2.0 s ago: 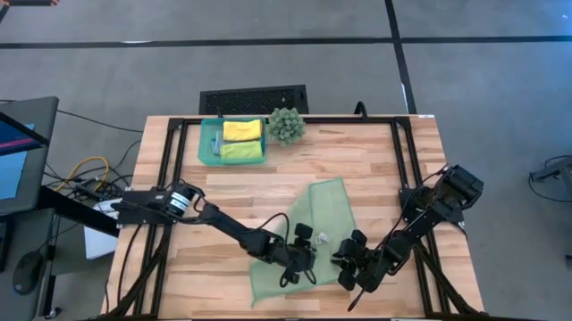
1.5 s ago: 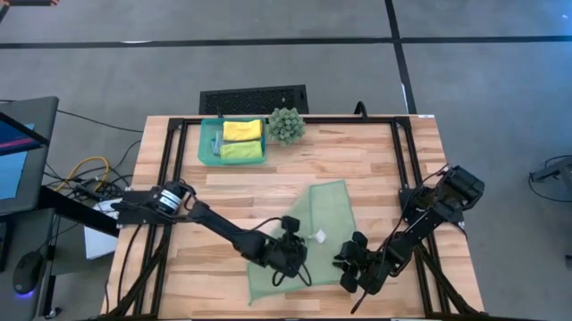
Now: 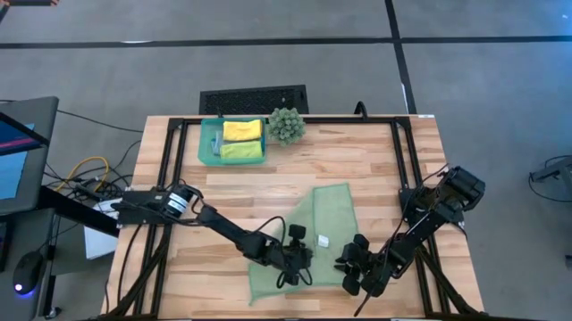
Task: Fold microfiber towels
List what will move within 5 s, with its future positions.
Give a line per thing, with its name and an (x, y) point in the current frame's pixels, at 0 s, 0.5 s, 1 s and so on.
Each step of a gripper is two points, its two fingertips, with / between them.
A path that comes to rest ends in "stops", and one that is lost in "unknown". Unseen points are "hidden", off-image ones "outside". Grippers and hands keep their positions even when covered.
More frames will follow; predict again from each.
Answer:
light green microfiber towel: (309, 245) (306, 242) (304, 238) (305, 236) (305, 236) (305, 236) (305, 236) (305, 236) (303, 242) (303, 276) (310, 271)
robot's left gripper: (312, 251)/(311, 254) (304, 237)/(304, 237) (253, 188)/(253, 188) (237, 184)/(241, 190) (261, 228)/(261, 237) (251, 284)/(248, 291) (255, 280)/(253, 291) (251, 279)/(251, 279) (248, 279)/(248, 279) (241, 298)/(241, 298) (256, 256)/(256, 256)
robot's right gripper: (335, 266)/(337, 260) (336, 267)/(338, 261) (336, 268)/(338, 261) (334, 266)/(336, 260) (338, 265)/(340, 259) (348, 293)/(347, 285) (354, 296)/(352, 288) (365, 293)/(362, 281) (365, 279)/(364, 278) outside (365, 238)/(365, 237)

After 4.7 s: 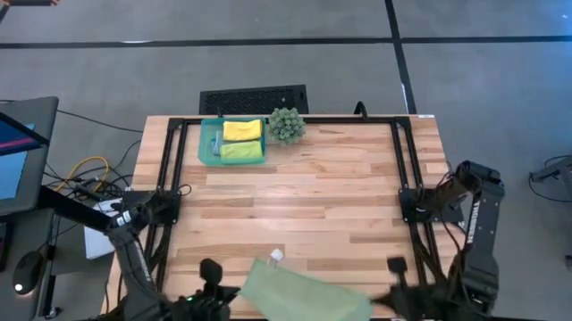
light green microfiber towel: (304, 297) (314, 253) (309, 276) (308, 270) (301, 241) (299, 243) (299, 248) (299, 248) (298, 232) (299, 230) (299, 239)
robot's left gripper: (238, 288)/(238, 288) (265, 237)/(265, 237) (246, 257)/(246, 257) (256, 210)/(256, 210) (249, 195)/(249, 195) (241, 226)/(241, 226) (241, 256)/(241, 256) (241, 256)/(241, 256) (246, 191)/(246, 191) (244, 209)/(244, 209) (244, 250)/(244, 250)
robot's right gripper: (372, 307)/(372, 306) (362, 228)/(362, 228) (377, 279)/(377, 279) (362, 220)/(362, 220) (353, 202)/(353, 202) (353, 224)/(353, 224) (354, 246)/(354, 246) (353, 254)/(353, 254) (353, 191)/(353, 191) (350, 200)/(350, 200) (353, 241)/(353, 241)

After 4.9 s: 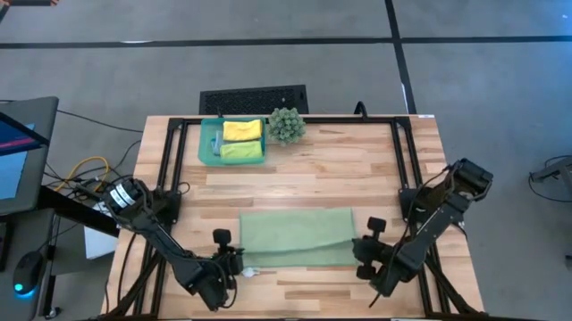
robot's left gripper: (244, 248)/(244, 248) (245, 263)/(245, 263) (239, 255)/(239, 256) (241, 258)/(241, 258) (236, 250)/(236, 250) (239, 259)/(239, 259) (239, 258)/(239, 259) (234, 257)/(234, 266) (255, 255)/(255, 259) (269, 252)/(269, 253) (270, 221)/(271, 222)
robot's right gripper: (353, 239)/(353, 238) (356, 253)/(356, 252) (351, 262)/(351, 262) (349, 263)/(349, 263) (341, 263)/(342, 262) (345, 269)/(345, 269) (348, 273)/(348, 270) (357, 285)/(356, 273) (351, 271)/(351, 269) (360, 279)/(360, 277) (353, 270)/(353, 269)

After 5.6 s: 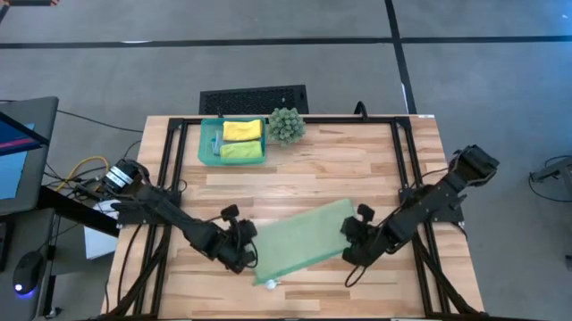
light green microfiber towel: (303, 241) (308, 231) (313, 222) (317, 217) (320, 215) (323, 212) (323, 218) (324, 224) stops
robot's left gripper: (254, 226)/(254, 226) (255, 238)/(255, 238) (260, 243)/(260, 244) (263, 248)/(263, 249) (282, 238)/(283, 239) (296, 269)/(296, 270) (300, 254)/(300, 255) (306, 278)/(306, 279) (298, 250)/(298, 251) (297, 258)/(296, 259) (294, 283)/(293, 284)
robot's right gripper: (343, 231)/(343, 230) (333, 235)/(333, 235) (330, 213)/(331, 212) (327, 227)/(328, 226) (318, 236)/(319, 236) (325, 241)/(325, 240) (327, 262)/(328, 256) (339, 280)/(338, 272) (333, 275)/(332, 267) (334, 291)/(331, 277) (346, 286)/(345, 277)

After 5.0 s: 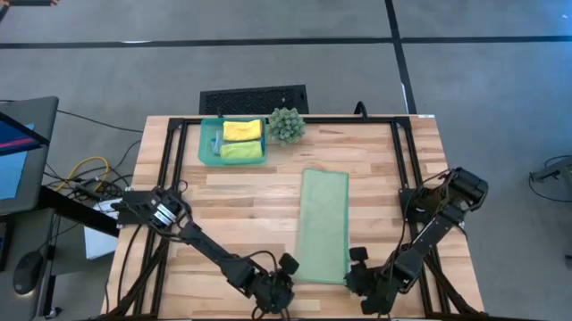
light green microfiber towel: (323, 226) (323, 226) (323, 227) (323, 227) (323, 228) (327, 235) (328, 242) (327, 240) (328, 236) (329, 230) (333, 223)
robot's left gripper: (294, 283)/(293, 284) (298, 277)/(293, 285) (297, 280)/(293, 287) (297, 274)/(293, 281) (297, 276)/(296, 277) (295, 288)/(295, 289) (299, 294)/(299, 294) (294, 301)/(294, 301) (301, 281)/(301, 281) (306, 248)/(306, 248) (311, 226)/(311, 226)
robot's right gripper: (346, 286)/(345, 277) (346, 285)/(343, 275) (348, 281)/(346, 274) (348, 279)/(347, 278) (347, 279)/(347, 279) (350, 295)/(350, 294) (351, 295)/(351, 295) (351, 303)/(351, 303) (346, 281)/(346, 281) (343, 241)/(343, 241) (357, 229)/(357, 229)

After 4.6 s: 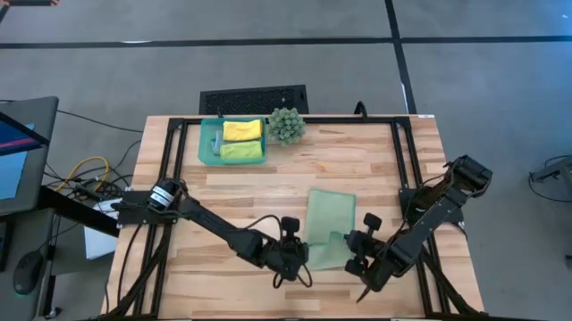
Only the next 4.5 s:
light green microfiber towel: (330, 229) (333, 222) (334, 213) (336, 211) (335, 210) (335, 208) (334, 206) (333, 210) (333, 219) (333, 237)
robot's left gripper: (307, 244)/(307, 244) (313, 221)/(313, 221) (312, 194)/(312, 194) (314, 191)/(314, 191) (309, 191)/(309, 191) (307, 184)/(308, 187) (316, 193)/(316, 199) (315, 207)/(315, 209) (316, 216)/(316, 218) (314, 229)/(314, 232)
robot's right gripper: (344, 237)/(344, 237) (359, 225)/(359, 225) (359, 200)/(359, 200) (360, 190)/(361, 189) (355, 184)/(356, 184) (354, 185)/(360, 178) (341, 216)/(343, 210) (345, 246)/(345, 245) (343, 231)/(343, 230) (334, 270)/(334, 269)

